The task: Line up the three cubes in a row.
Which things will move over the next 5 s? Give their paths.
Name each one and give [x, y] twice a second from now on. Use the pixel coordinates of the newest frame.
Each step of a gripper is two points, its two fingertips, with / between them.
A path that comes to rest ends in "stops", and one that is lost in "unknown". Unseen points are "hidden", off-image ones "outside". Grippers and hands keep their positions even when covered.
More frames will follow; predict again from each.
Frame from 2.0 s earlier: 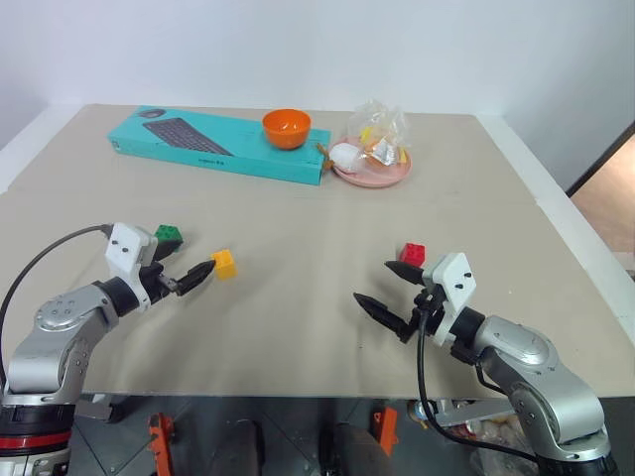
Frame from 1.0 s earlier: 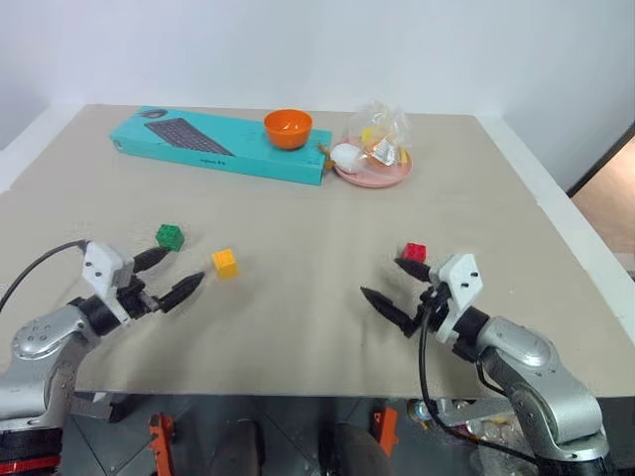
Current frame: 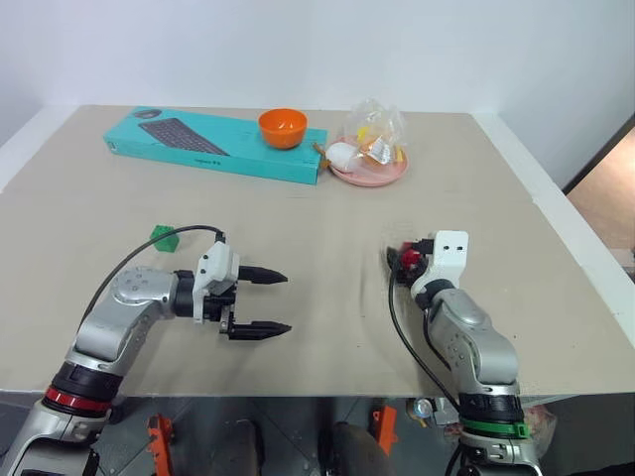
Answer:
red cube: [410, 255] [409, 255] [321, 248] [312, 271] [312, 272] [316, 284] stops
green cube: [166, 238] [159, 241] [159, 241] [159, 241] [159, 241] [159, 241] [159, 241] [159, 241] [159, 241] [159, 236] [239, 225]
left gripper: [289, 280]/[292, 327] [292, 277]/[298, 323] [270, 279]/[281, 324] [258, 283]/[273, 326] [252, 276]/[270, 318] [254, 270]/[273, 312] [179, 224]/[218, 248] [122, 219]/[167, 225] [140, 241]/[172, 244] [146, 238]/[172, 242] [231, 222]/[249, 240]
right gripper: [421, 244]/[388, 248] [419, 246]/[396, 252] [322, 240]/[303, 261] [309, 260]/[297, 285] [308, 261]/[297, 285] [301, 254]/[298, 293] [304, 216]/[293, 262] [304, 215]/[290, 261] [310, 211]/[296, 257] [311, 215]/[297, 263] [327, 244]/[315, 292]

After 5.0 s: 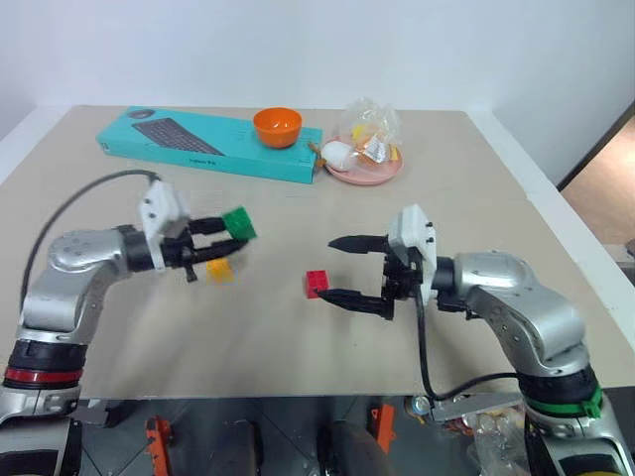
green cube: [239, 225] [271, 274] [270, 290] stops
yellow cube: [215, 265] hidden hidden [215, 265] [215, 265] [215, 265] [215, 265] [215, 265] [215, 264] [215, 267] [221, 295]
left gripper: [231, 222]/[249, 240] [266, 269]/[276, 291] [266, 285]/[273, 305] [266, 286]/[274, 306] [266, 279]/[272, 316] [258, 262]/[265, 305] [202, 212]/[236, 239] [192, 241]/[216, 273] [208, 249]/[224, 277] [210, 263]/[224, 280] [217, 287]/[228, 309]
right gripper: [327, 244]/[315, 292] [340, 253]/[326, 298] [343, 252]/[328, 296] [344, 248]/[328, 294] [344, 247]/[328, 294] [346, 248]/[330, 293] [342, 247]/[330, 291] stops

